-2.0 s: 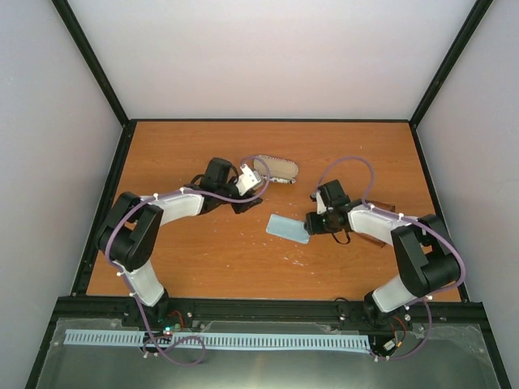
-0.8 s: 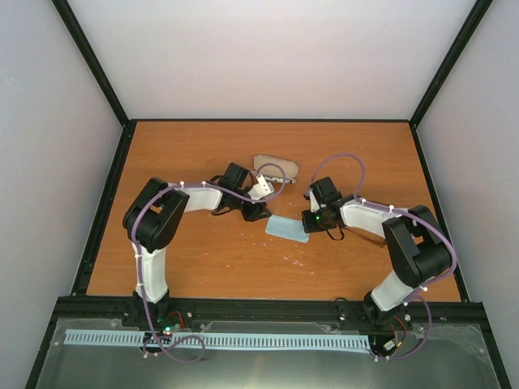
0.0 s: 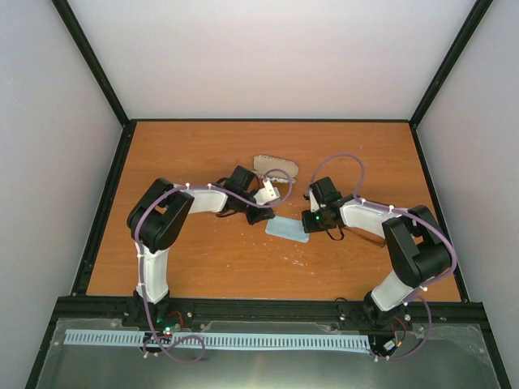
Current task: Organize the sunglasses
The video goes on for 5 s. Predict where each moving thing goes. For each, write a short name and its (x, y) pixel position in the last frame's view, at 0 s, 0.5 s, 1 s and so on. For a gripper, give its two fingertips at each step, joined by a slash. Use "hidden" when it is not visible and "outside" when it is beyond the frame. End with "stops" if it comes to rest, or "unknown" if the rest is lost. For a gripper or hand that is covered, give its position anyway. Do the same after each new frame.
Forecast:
light blue cleaning cloth: (288, 229) (288, 229) (281, 212) (273, 190) (269, 181) (269, 177) (270, 180) (270, 182) (268, 180) stops
robot's left gripper: (272, 214)/(274, 217) (272, 216)/(272, 217) (264, 199)/(265, 200) (261, 178)/(261, 179) (256, 169)/(256, 169) (258, 169)/(258, 169) (258, 171)/(258, 172) (258, 170)/(259, 171) (259, 167)/(259, 167) (258, 170)/(258, 170) (260, 165)/(260, 165)
robot's right gripper: (306, 225)/(307, 225) (306, 225)/(307, 225) (299, 206)/(299, 206) (289, 188)/(289, 188) (284, 176)/(285, 176) (284, 180)/(285, 180) (285, 182)/(285, 182) (286, 185)/(286, 185) (288, 181)/(288, 181) (284, 182)/(284, 182) (289, 183)/(290, 183)

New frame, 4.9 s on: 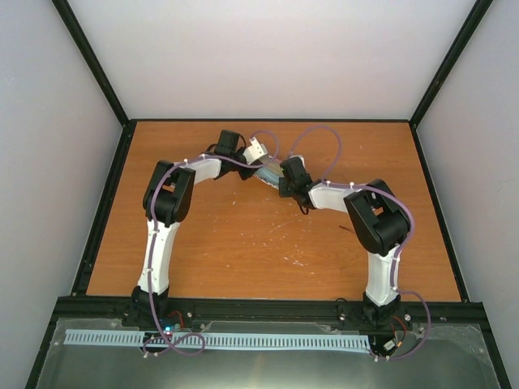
light blue cleaning cloth: (269, 177) (271, 177) (272, 179) (274, 184) (277, 181) (280, 180) stops
robot's left gripper: (260, 165)/(260, 165) (259, 162)/(262, 168) (252, 161)/(261, 178) (243, 162)/(257, 182) (243, 156)/(256, 175) (236, 152)/(251, 170) (227, 142)/(244, 158) (229, 146)/(244, 162) stops
robot's right gripper: (289, 182)/(290, 182) (286, 183)/(289, 183) (285, 182)/(292, 182) (287, 186)/(299, 185) (291, 181)/(303, 181) (324, 170)/(338, 173) (401, 205)/(415, 214) (384, 222)/(396, 229) (387, 227)/(397, 233) (387, 227)/(396, 232) (389, 226)/(391, 228)

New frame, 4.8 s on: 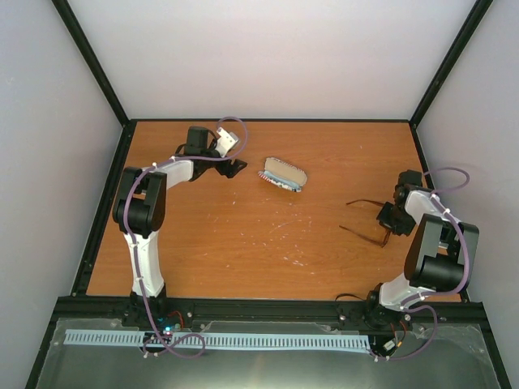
brown sunglasses: (373, 223) (372, 216) (347, 197) (310, 187) (285, 178) (278, 175) (282, 163) (292, 144) (285, 141) (275, 149) (278, 161)
robot's left gripper: (230, 149)/(245, 164) (232, 150)/(246, 165) (244, 140)/(249, 146) (259, 136)/(262, 141) (273, 148)/(275, 154) (278, 149)/(280, 155) (264, 141)/(266, 145) (246, 145)/(247, 145) (270, 166)/(270, 166) (275, 161)/(275, 161) (275, 156)/(276, 159)
robot's right gripper: (387, 227)/(393, 230) (389, 222)/(390, 222) (372, 190)/(373, 190) (317, 191)/(317, 191) (295, 175)/(296, 175) (283, 172)/(284, 172) (288, 172)/(289, 172) (302, 143)/(302, 143) (291, 138)/(292, 138) (278, 148)/(279, 148) (275, 164)/(275, 164)

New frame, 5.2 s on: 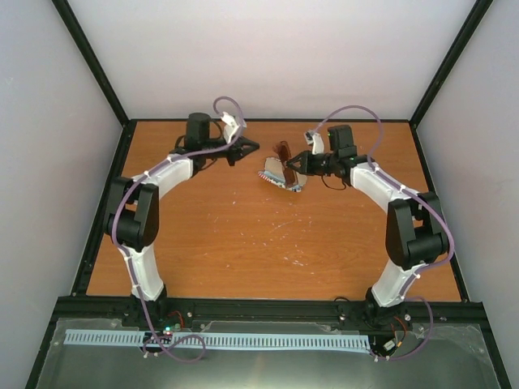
brown sunglasses: (285, 164) (296, 161) (302, 164) (303, 169) (306, 176) (307, 179) (306, 181) (306, 185) (308, 182) (308, 179) (307, 178)
robot's left gripper: (259, 146)/(259, 146) (254, 139)/(255, 140) (261, 153)/(263, 155) (267, 159)/(268, 161) (266, 174)/(267, 175) (271, 187)/(273, 188) (279, 193)/(282, 196) (280, 177)/(283, 180) (267, 155)/(268, 155) (268, 171)/(269, 171) (275, 175)/(275, 175)
robot's right gripper: (287, 164)/(288, 164) (300, 160)/(300, 160) (304, 166)/(304, 166) (305, 168)/(306, 169) (308, 178)/(309, 178) (310, 180)/(310, 180) (308, 181)/(308, 181) (308, 185)/(309, 185) (310, 182)/(311, 182) (310, 179)/(311, 180) (308, 177)/(309, 178)

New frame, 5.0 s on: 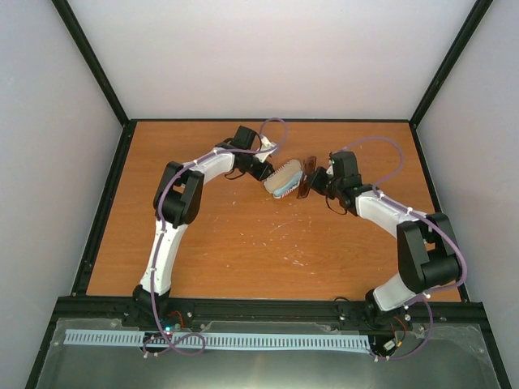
brown sunglasses: (307, 177) (303, 179) (298, 186) (295, 184) (296, 184) (297, 185) (298, 185) (297, 185) (295, 183) (294, 183) hidden
robot's left gripper: (275, 175)/(275, 175) (277, 176)/(277, 177) (280, 179)/(280, 180) (279, 180)/(280, 181) (279, 180)/(280, 181) (279, 180)/(280, 181) (280, 181)/(281, 181) (281, 179)/(282, 180) (282, 176)/(283, 176) (286, 176)/(287, 177) (287, 177)/(288, 177)
robot's right gripper: (308, 177)/(309, 178) (304, 179)/(304, 179) (299, 187)/(300, 187) (296, 184)/(296, 184) (297, 184)/(300, 185) (301, 181)/(306, 184) (309, 181)/(310, 182) (306, 186)/(307, 186) (302, 184)/(303, 184) stops

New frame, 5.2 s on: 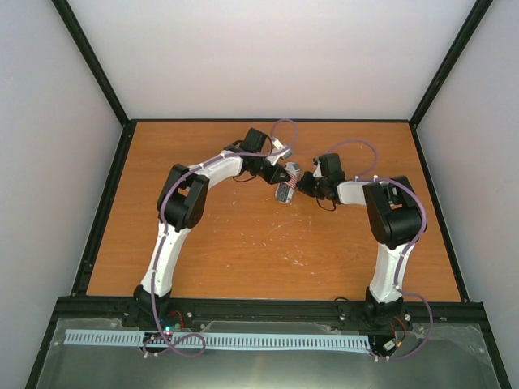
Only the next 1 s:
robot's left gripper: (289, 180)/(290, 180) (286, 181)/(292, 186) (221, 134)/(242, 146)
robot's right gripper: (297, 184)/(297, 185) (301, 180)/(302, 181) (340, 177)/(345, 179)

